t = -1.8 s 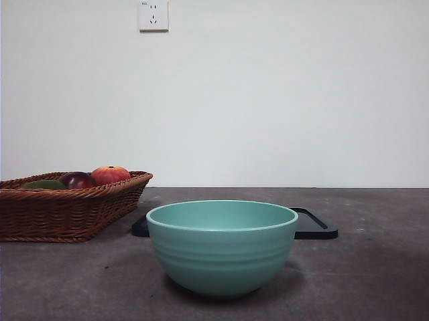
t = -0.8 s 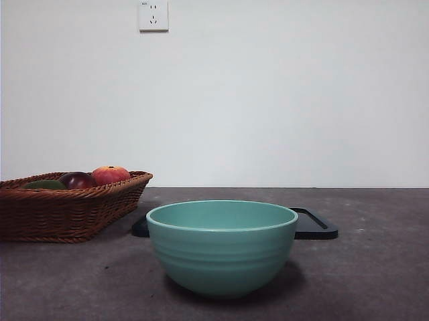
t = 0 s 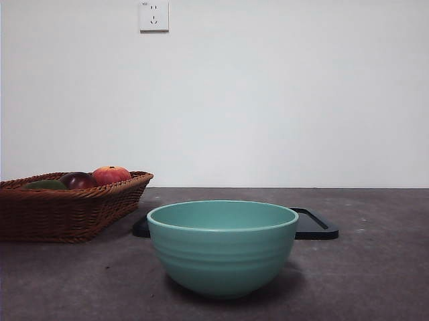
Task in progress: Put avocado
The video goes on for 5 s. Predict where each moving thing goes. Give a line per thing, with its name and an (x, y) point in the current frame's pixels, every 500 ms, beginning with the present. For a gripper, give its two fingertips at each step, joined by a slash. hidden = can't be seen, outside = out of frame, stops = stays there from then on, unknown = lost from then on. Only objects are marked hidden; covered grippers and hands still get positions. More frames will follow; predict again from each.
green avocado: (44, 196) (44, 196) (44, 196) (44, 196) (44, 196) (42, 166) (103, 131) (191, 135) (223, 223) (230, 242) (233, 243)
left gripper: outside outside outside (3, 150)/(66, 139) (19, 217)/(73, 208) (25, 184)/(69, 181) (87, 149)/(140, 146) (173, 157)/(234, 154) (203, 236)/(265, 240) (192, 209)/(269, 205) (173, 99)/(256, 64)

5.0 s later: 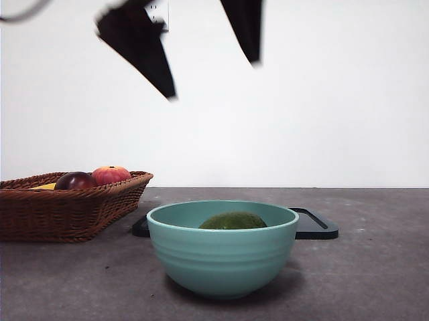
green avocado: (233, 243) (233, 243) (233, 243) (233, 243) (231, 243) (225, 242) (221, 227) (224, 188) (224, 199) stops
teal bowl: (222, 247) (222, 247) (222, 247) (222, 247) (222, 247) (221, 247) (222, 232) (224, 190) (225, 201) stops
right gripper: outside outside outside (294, 23)/(349, 90) (254, 170)/(325, 190) (267, 235)/(318, 233) (266, 226)/(276, 222) (262, 184)/(268, 185) (253, 196)/(264, 201) (272, 73)/(328, 72) outside

